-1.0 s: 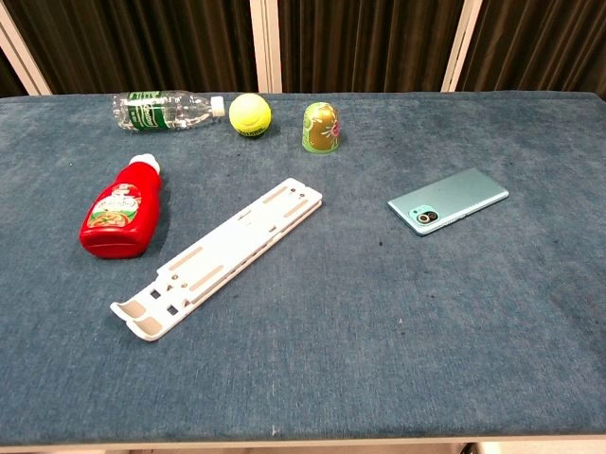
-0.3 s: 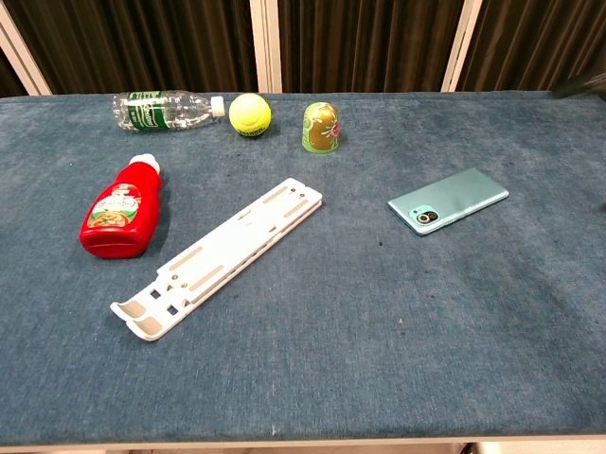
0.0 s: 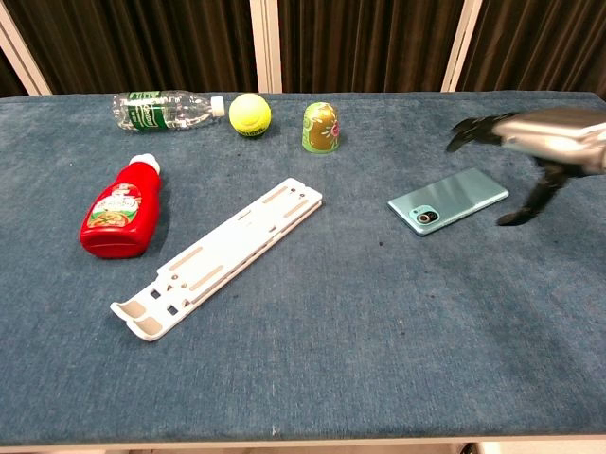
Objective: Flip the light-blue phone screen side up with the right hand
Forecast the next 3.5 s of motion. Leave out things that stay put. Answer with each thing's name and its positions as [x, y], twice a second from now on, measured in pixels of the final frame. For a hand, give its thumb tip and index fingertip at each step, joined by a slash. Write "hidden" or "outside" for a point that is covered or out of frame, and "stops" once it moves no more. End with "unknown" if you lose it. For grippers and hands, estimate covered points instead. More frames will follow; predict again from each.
light-blue phone: [448, 201] [448, 201] [449, 201] [448, 200] [444, 194] [442, 189] [441, 184] [433, 185]
right robot hand: [498, 223]/[448, 150] [463, 229]/[425, 178] [460, 225]/[429, 184] [459, 223]/[426, 184] [459, 211]/[421, 181] [458, 200]/[421, 178] [451, 173]/[419, 176] [440, 145]/[404, 147]

